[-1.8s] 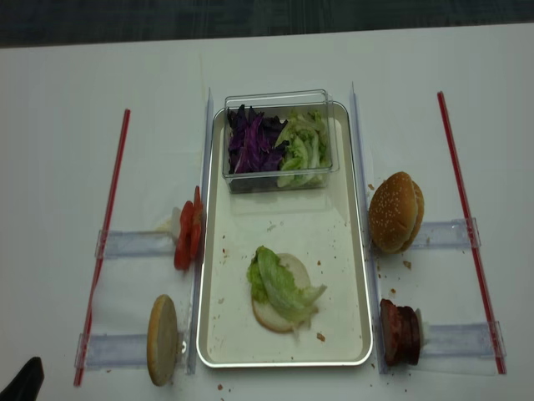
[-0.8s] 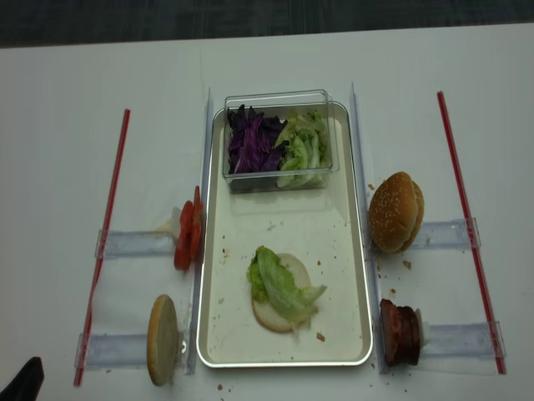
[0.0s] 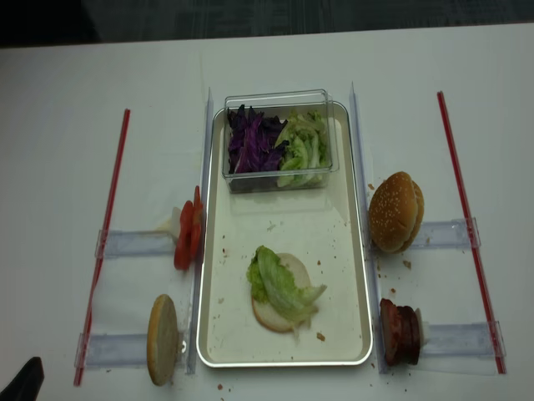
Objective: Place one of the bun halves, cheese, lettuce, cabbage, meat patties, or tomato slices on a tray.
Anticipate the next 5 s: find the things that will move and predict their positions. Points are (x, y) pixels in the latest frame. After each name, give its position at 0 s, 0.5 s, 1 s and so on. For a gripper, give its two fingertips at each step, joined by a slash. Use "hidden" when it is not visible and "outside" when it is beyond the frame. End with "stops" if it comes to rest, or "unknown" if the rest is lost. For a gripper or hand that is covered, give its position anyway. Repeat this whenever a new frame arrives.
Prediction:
right gripper: outside outside outside outside outside (504, 334)/(532, 334) (492, 314)/(528, 313) (465, 310)/(504, 306) (424, 315)/(462, 310) (395, 319)/(432, 314) (378, 327)/(415, 322)

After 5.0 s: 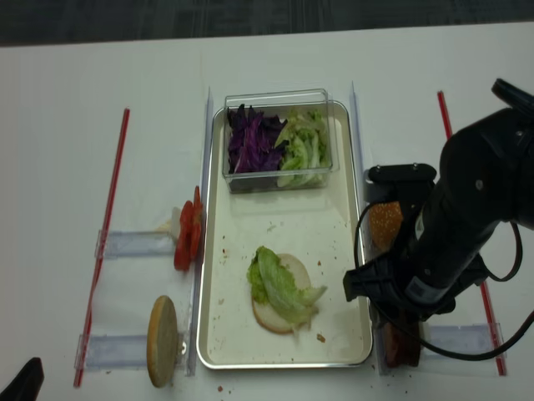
round reddish meat slice: (390, 332) (390, 332) (390, 332) (390, 332) (390, 332) (390, 332) (391, 332) (392, 332) (394, 332) (395, 331) (388, 311)
right gripper: (377, 327)/(414, 322) (377, 329)/(409, 327) (379, 329)/(405, 327) (382, 330)/(401, 329) (384, 331)/(398, 330) (386, 331)/(395, 330) (388, 328)/(396, 327) (389, 323)/(397, 322) (391, 317)/(398, 317) (391, 315)/(399, 315) (385, 292)/(393, 292)

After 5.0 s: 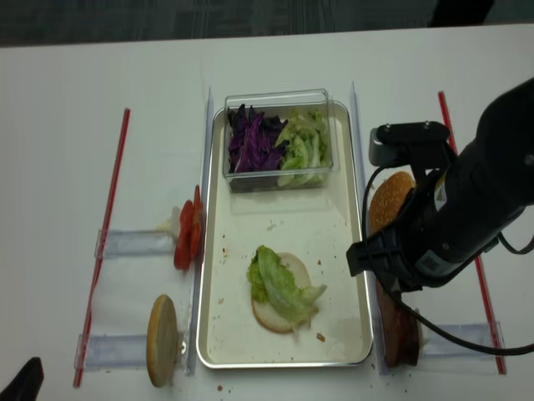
round reddish meat slice: (389, 312) (374, 295) (341, 292) (308, 289) (286, 286) (276, 286) (275, 289) (277, 293) stops
right gripper: (386, 293)/(394, 293) (371, 281)/(378, 283) (339, 279)/(346, 282) (308, 276)/(314, 281) (286, 272)/(291, 278) (276, 271)/(281, 278) (275, 273)/(280, 280) (277, 277)/(282, 284) (279, 280)/(284, 287) (274, 280)/(289, 285) (270, 271)/(297, 276)

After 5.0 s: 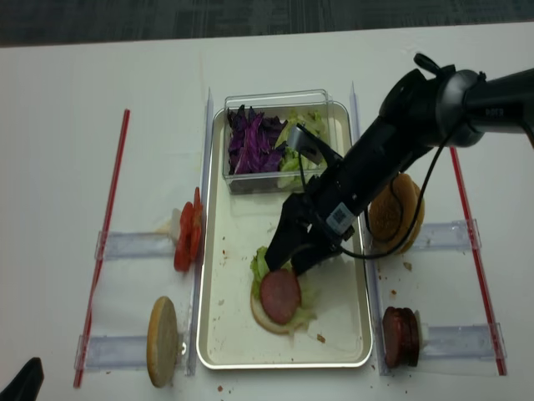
right gripper: (270, 270)/(297, 275) (274, 264)/(304, 268) (279, 252)/(312, 257) (296, 243)/(332, 244) (335, 242)/(374, 235) (362, 238)/(404, 225) (366, 221)/(409, 206) (364, 190)/(409, 177) (390, 175)/(435, 166) (430, 157)/(473, 153) (456, 145)/(498, 143)

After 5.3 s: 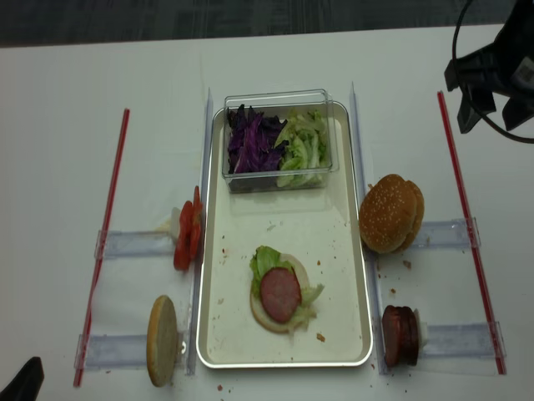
right gripper: (463, 133)/(507, 130) (483, 192)/(527, 189) (497, 271)/(532, 269) (501, 323)/(532, 324) (509, 349)/(532, 351) (520, 367)/(532, 369) (531, 386)/(532, 387) outside outside outside outside

